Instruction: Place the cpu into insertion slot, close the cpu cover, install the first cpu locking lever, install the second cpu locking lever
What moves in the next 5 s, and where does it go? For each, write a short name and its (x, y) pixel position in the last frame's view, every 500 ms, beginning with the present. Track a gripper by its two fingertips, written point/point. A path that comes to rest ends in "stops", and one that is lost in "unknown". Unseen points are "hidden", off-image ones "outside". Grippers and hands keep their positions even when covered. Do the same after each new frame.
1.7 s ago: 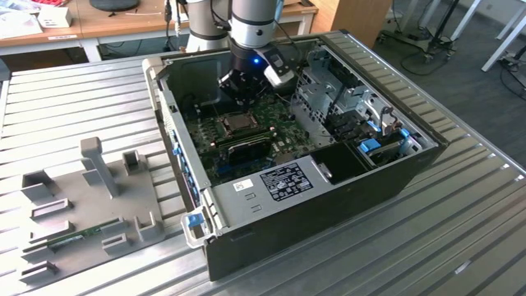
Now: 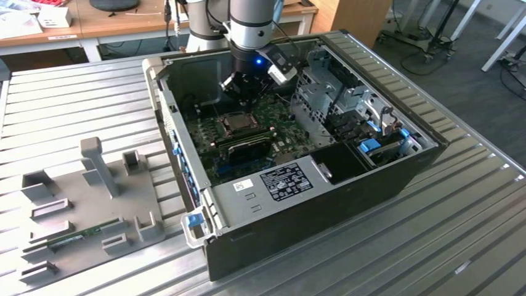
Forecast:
gripper: (248, 110)/(248, 110) (247, 111)/(246, 111) (246, 111)/(246, 111) (246, 111)/(246, 111) (246, 112)/(246, 112) (243, 112)/(243, 113) (240, 114)/(240, 114) (237, 115)/(237, 115) (234, 117)/(234, 117) stops

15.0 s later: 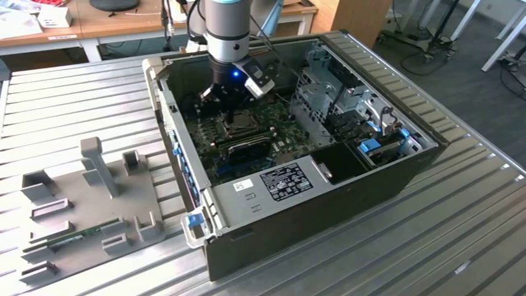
gripper: (231, 120)/(230, 121) (235, 119)/(235, 119) (239, 118)/(239, 118) (240, 117)/(240, 117) (240, 115)/(240, 115) stops

